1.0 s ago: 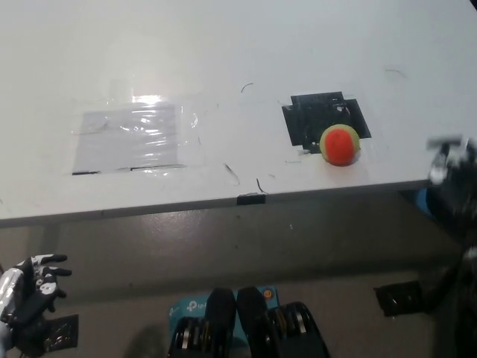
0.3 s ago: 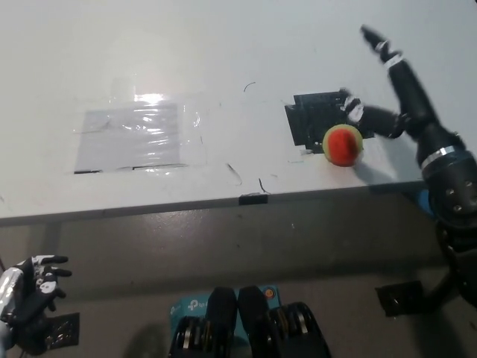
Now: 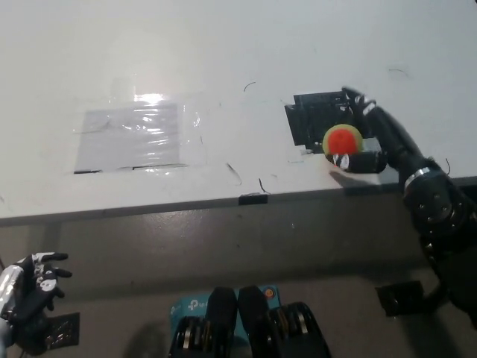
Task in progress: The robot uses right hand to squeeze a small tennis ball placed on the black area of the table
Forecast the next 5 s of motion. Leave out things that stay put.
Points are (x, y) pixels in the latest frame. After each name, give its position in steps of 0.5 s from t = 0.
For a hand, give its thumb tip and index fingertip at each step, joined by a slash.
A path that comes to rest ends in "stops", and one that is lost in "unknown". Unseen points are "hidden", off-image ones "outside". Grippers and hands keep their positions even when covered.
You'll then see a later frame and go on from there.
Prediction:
orange and yellow tennis ball: (343, 145) (341, 138) (339, 137) (342, 137) (339, 139) (323, 141) (332, 144) (357, 135) (371, 100) (374, 122) (381, 145)
left robot hand: (50, 272)/(69, 256) (50, 266)/(68, 247) (52, 260)/(69, 242) (53, 243)/(71, 221) (52, 231)/(70, 208) (52, 217)/(70, 194) (51, 209)/(70, 187) (51, 214)/(71, 191) (51, 226)/(71, 203) (54, 234)/(73, 212) (56, 243)/(75, 221)
right robot hand: (327, 157)/(343, 89) (342, 160)/(340, 109) (324, 127)/(327, 81) (326, 129)/(331, 84) (318, 144)/(331, 102) (303, 145)/(308, 110) (310, 148)/(313, 130) (333, 135)/(339, 118) (350, 87)/(347, 83) (371, 97)/(367, 88) (390, 119)/(381, 111)

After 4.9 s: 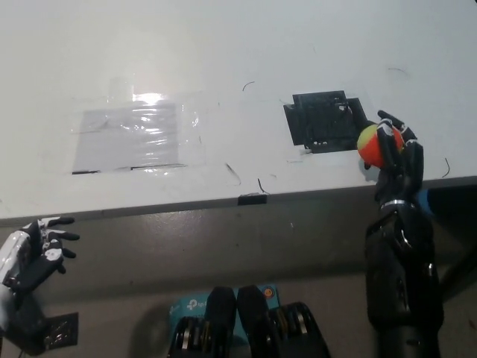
orange and yellow tennis ball: (380, 145) (386, 142) (399, 124) (373, 122) (354, 160) (335, 142) (344, 130) (315, 84) (294, 54) (285, 42) (280, 44)
left robot hand: (56, 242)/(75, 220) (57, 250)/(76, 227) (55, 251)/(75, 229) (55, 253)/(75, 231) (56, 255)/(77, 235) (57, 257)/(78, 236) (57, 256)/(76, 233) (52, 253)/(72, 230) (50, 257)/(71, 235) (54, 263)/(74, 240) (56, 265)/(75, 241)
right robot hand: (386, 120)/(379, 113) (403, 117)/(392, 107) (423, 97)/(409, 82) (375, 98)/(369, 91) (338, 137)/(355, 133) (312, 131)/(332, 116) (318, 133)/(327, 102) (284, 133)/(293, 79) (271, 118)/(272, 64) (296, 117)/(292, 59) (397, 174)/(402, 137)

